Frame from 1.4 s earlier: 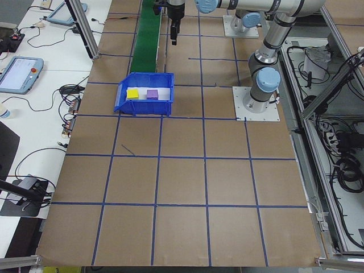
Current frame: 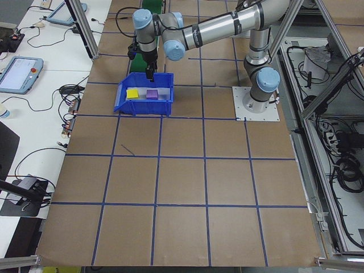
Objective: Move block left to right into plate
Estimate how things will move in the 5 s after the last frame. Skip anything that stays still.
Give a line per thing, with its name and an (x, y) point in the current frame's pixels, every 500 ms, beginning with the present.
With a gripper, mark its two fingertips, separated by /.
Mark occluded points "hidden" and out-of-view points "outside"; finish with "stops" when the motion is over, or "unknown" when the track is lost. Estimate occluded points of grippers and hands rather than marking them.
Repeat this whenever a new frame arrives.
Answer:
purple block: (152, 96) (152, 96) (152, 96) (152, 94) (151, 80) (150, 66) (148, 56) (145, 59) (144, 59) (144, 55) (145, 52)
robot's left gripper: (152, 81)/(155, 69) (144, 95)/(148, 83) (147, 99)/(150, 88) (150, 98)/(151, 93) (151, 88)/(151, 84) (150, 66)/(150, 62) (145, 57)/(145, 53) (142, 60)/(144, 52) (140, 59)/(143, 48) (139, 57)/(141, 46) (134, 75)/(135, 64)

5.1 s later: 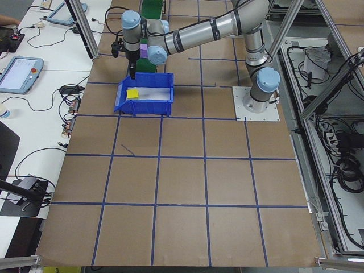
purple block: (145, 51) (145, 48) (146, 44) (146, 41) (147, 38) hidden hidden hidden hidden hidden hidden
yellow block: (133, 95) (133, 95) (133, 95) (133, 93) (134, 84) (137, 69) (140, 54) (142, 55) (143, 57) (144, 58) (145, 55)
robot's left gripper: (133, 78)/(135, 66) (131, 96)/(131, 83) (132, 101)/(131, 91) (132, 98)/(132, 94) (135, 85)/(134, 81) (143, 60)/(144, 56) (140, 54)/(142, 51) (139, 58)/(140, 55) (141, 62)/(145, 53) (140, 59)/(145, 49) (148, 54)/(151, 43)
robot's right gripper: outside outside outside outside outside outside outside (160, 3)/outside (155, 2)/outside (149, 1)/outside (148, 3)/(150, 0)

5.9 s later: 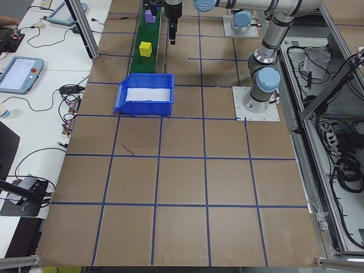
yellow block: (146, 49) (146, 46) (146, 43) (147, 39) (147, 36) (148, 33) (148, 31) (148, 28) (149, 25) (149, 22) (150, 20)
robot's right gripper: (146, 11)/(149, 8) (147, 13)/(150, 10) (148, 15)/(150, 12) (151, 14)/(151, 12) (155, 0)/outside outside outside outside outside outside outside

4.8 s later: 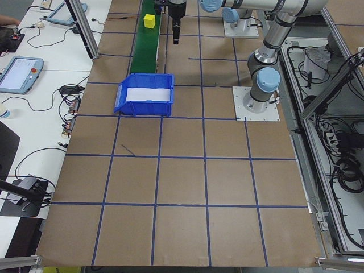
yellow block: (150, 21) (150, 18) (150, 16) (151, 13) (151, 11) (151, 9) hidden hidden hidden hidden hidden
robot's right gripper: outside outside (151, 1)/outside (148, 5)/(151, 2) (147, 8)/(150, 6) (148, 9)/(151, 7) (150, 12)/(153, 10) (153, 12)/(154, 10) outside outside outside

